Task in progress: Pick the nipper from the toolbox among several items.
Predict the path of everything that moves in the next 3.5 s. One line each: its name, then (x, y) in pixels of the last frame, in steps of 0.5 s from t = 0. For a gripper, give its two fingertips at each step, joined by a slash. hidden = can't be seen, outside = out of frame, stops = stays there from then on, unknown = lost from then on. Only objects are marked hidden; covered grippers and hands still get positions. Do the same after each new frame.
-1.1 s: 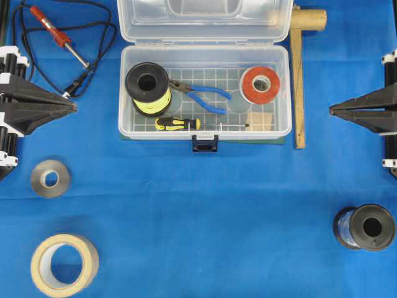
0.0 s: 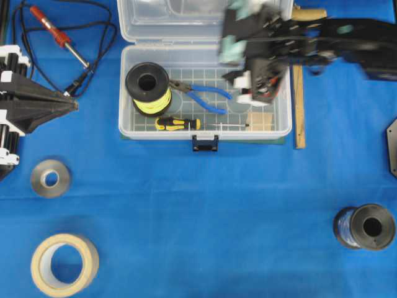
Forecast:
blue-handled nipper: (200, 96) (200, 96) (203, 101) (206, 109) (209, 123) (207, 170) (207, 199) (208, 198)
robot's right gripper: (221, 79)/(228, 51) (209, 94)/(215, 70) (207, 88)/(209, 80) (210, 58)/(213, 48) (220, 128)/(221, 117) (219, 194)/(219, 185) (222, 197)/(222, 188) (229, 194)/(228, 152)

